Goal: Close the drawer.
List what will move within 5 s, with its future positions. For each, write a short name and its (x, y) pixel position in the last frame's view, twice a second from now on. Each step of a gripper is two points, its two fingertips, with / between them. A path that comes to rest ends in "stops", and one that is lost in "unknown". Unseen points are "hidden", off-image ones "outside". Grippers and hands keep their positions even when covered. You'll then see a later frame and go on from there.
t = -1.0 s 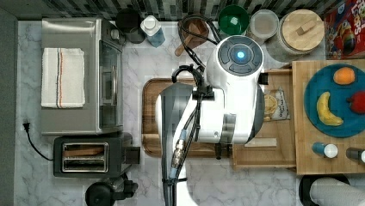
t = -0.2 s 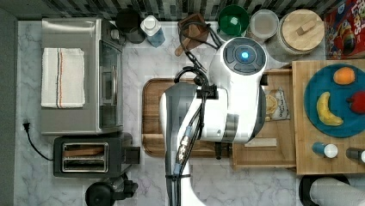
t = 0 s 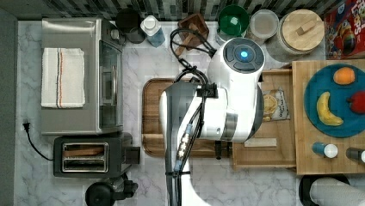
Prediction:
wooden drawer with black handle: (262, 118) (262, 118) (262, 118) (262, 118) (262, 118) (262, 118) (262, 118) (262, 118) (266, 118) (275, 118) (292, 118)
bag of potato chips: (263, 108) (263, 108) (263, 108) (263, 108) (263, 108) (263, 108) (263, 108) (264, 108) (268, 107) (279, 107) hidden
small pale wooden block: (260, 142) (260, 142) (260, 142) (260, 142) (260, 142) (260, 142) (260, 142) (261, 142) (265, 142) (276, 142) (298, 142)
gripper: (214, 106)/(201, 97) (214, 122)/(187, 115) (199, 110)/(182, 108) (185, 103)/(180, 103) (190, 105)/(184, 105) (198, 116)/(193, 116) (202, 116)/(197, 116) (209, 115)/(205, 116) (215, 112)/(211, 113) (226, 112)/(222, 113) (253, 111)/(248, 112)

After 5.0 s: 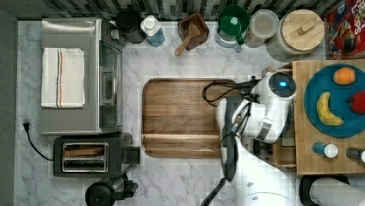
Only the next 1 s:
wooden drawer with black handle: (292, 118) (303, 117) (305, 117)
gripper: (253, 111)/(248, 112) (275, 112)/(271, 113) (275, 112)/(271, 113)

